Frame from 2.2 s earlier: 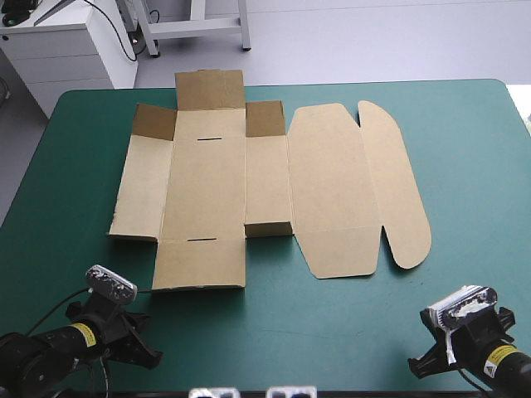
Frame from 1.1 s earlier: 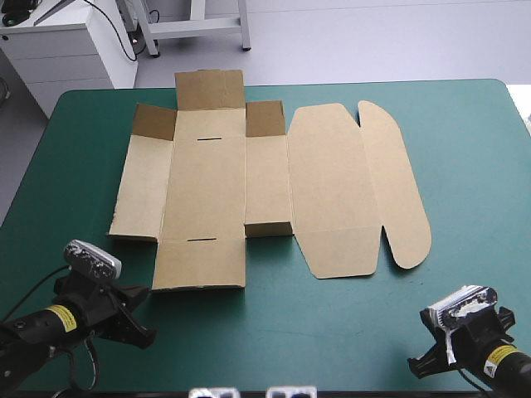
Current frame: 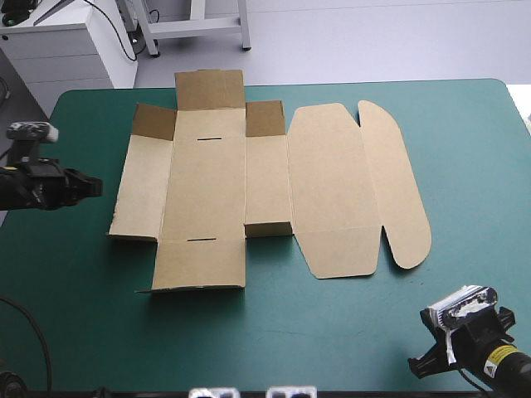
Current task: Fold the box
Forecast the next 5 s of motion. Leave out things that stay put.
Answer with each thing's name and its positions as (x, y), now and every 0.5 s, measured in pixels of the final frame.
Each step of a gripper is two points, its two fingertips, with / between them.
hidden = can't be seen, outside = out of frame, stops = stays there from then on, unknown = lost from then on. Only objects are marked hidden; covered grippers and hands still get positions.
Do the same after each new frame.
brown cardboard box: (267, 184) (267, 184) (267, 184) (267, 184) (268, 184) (273, 182) (291, 183) (300, 208) (294, 238) (293, 248) (292, 263)
left gripper: (101, 182)/(101, 192) (71, 176)/(75, 187) (86, 191)/(98, 195) (114, 217)/(127, 203) (140, 209)/(149, 197) (151, 198)/(155, 194) (174, 169)/(174, 171) (215, 149)/(211, 160) (233, 136)/(237, 179) (217, 99)/(231, 201) (219, 114)/(227, 217)
right gripper: (410, 365)/(422, 315) (410, 365)/(422, 315) (410, 365)/(422, 315) (409, 365)/(421, 315) (408, 365)/(420, 315) (408, 365)/(420, 315) (408, 365)/(420, 315) (408, 365)/(420, 315) (408, 365)/(420, 315) (408, 364)/(420, 315) (406, 349)/(419, 300)

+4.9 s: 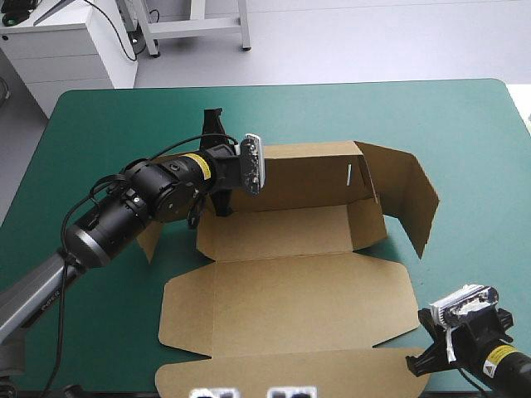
brown cardboard box: (291, 261) (294, 267) (291, 270) (280, 268) (278, 269) (276, 269) (273, 269) (271, 269) (268, 269) stops
left gripper: (216, 110)/(226, 215) (228, 126)/(232, 223) (227, 132)/(231, 225) (212, 126)/(222, 220) (212, 126)/(222, 220) (212, 126)/(221, 220) (212, 126)/(221, 220) (210, 127)/(220, 220) (208, 127)/(218, 221) stops
right gripper: (407, 362)/(420, 313) (402, 304)/(416, 259) (382, 233)/(401, 197) (350, 159)/(376, 141) (345, 149)/(371, 142) (341, 138)/(366, 144) (337, 138)/(360, 149) (342, 166)/(363, 170) (338, 197)/(356, 194) (312, 218)/(317, 202) (297, 233)/(297, 213)

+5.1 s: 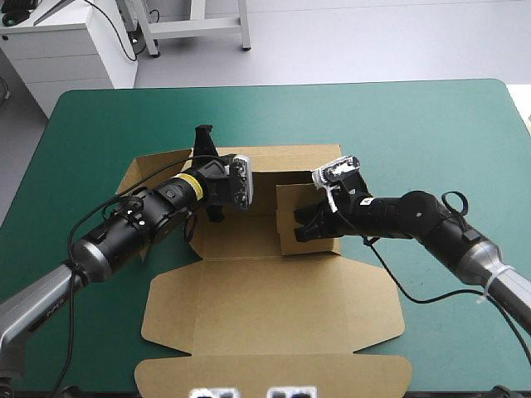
brown cardboard box: (264, 270) (272, 264) (272, 265) (279, 266) (279, 267) (275, 266) (273, 266) (268, 268) (259, 271) (260, 271) (266, 265)
left gripper: (205, 127)/(217, 221) (205, 127)/(216, 221) (206, 127)/(216, 221) (218, 129)/(226, 223) (218, 131)/(227, 224) (215, 130)/(224, 223) (215, 129)/(224, 223) (214, 129)/(223, 223) (212, 129)/(222, 223) (212, 129)/(222, 223) (206, 126)/(219, 220)
right gripper: (295, 235)/(295, 215) (316, 221)/(334, 210) (373, 181)/(396, 172) (363, 137)/(390, 125) (354, 139)/(376, 139) (347, 171)/(362, 175) (350, 215)/(361, 194) (351, 241)/(347, 209) (349, 254)/(334, 225) (348, 257)/(330, 229) (339, 241)/(325, 214)

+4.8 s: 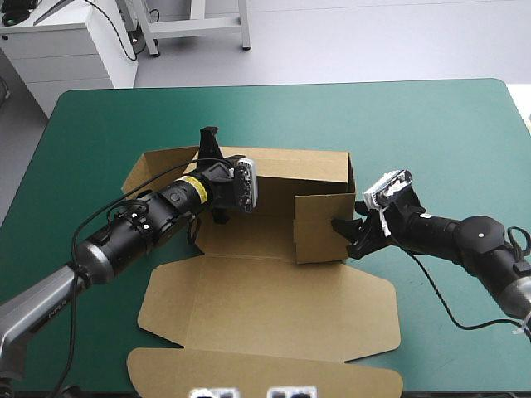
brown cardboard box: (262, 269) (272, 261) (281, 255) (283, 254) (278, 257) stops
left gripper: (211, 129)/(222, 222) (200, 124)/(217, 218) (209, 127)/(221, 222) (213, 129)/(222, 224) (217, 131)/(221, 226) stops
right gripper: (348, 251)/(332, 223) (328, 230)/(316, 203) (324, 218)/(319, 191) (326, 212)/(330, 181) (330, 227)/(319, 204) (353, 222)/(354, 192) (366, 186)/(381, 159) (355, 154)/(372, 140) (344, 173)/(362, 165) (346, 203)/(351, 187) (349, 218)/(339, 201)

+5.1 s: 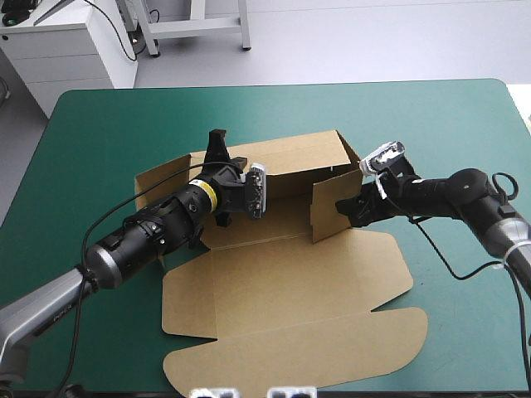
brown cardboard box: (280, 258) (280, 258) (284, 258) (289, 261) (296, 262) (299, 262) (310, 266) (325, 272) (323, 272) (320, 266) (324, 263)
left gripper: (218, 131)/(224, 226) (220, 130)/(225, 225) (225, 132)/(232, 227) (232, 139)/(240, 235) (222, 136)/(242, 241) (204, 125)/(236, 241) (164, 138)/(187, 216) (111, 167)/(109, 176) stops
right gripper: (349, 221)/(336, 205) (327, 215)/(322, 196) (325, 210)/(329, 186) (325, 207)/(333, 185) (326, 202)/(337, 182) (327, 202)/(338, 182) (338, 199)/(349, 184) (354, 194)/(365, 187) (359, 196)/(370, 195) (347, 176)/(365, 183) (343, 157)/(358, 168)

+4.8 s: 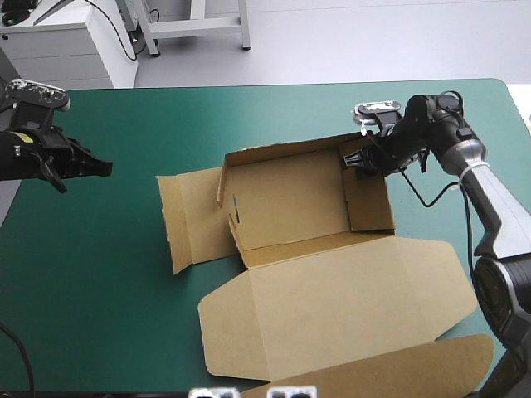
brown cardboard box: (324, 264) (324, 263) (324, 263) (320, 259) (315, 262) (334, 244) (334, 224) (334, 220) (330, 215) (317, 213) (312, 205)
left gripper: (112, 165)/(110, 174) (112, 165)/(110, 174) (112, 165)/(111, 174) (113, 163)/(112, 173) (115, 162)/(113, 172) (118, 177)/(116, 186) (136, 177)/(136, 185) (176, 152)/(176, 159) (206, 161)/(206, 167) (216, 151)/(216, 156) (213, 147)/(214, 153)
right gripper: (343, 162)/(358, 172) (343, 151)/(356, 162) (344, 158)/(357, 169) (344, 185)/(361, 195) (343, 191)/(363, 202) (380, 176)/(396, 185) (404, 162)/(412, 170) (407, 159)/(413, 167) (395, 155)/(404, 161) (370, 154)/(381, 156) (362, 151)/(373, 152)

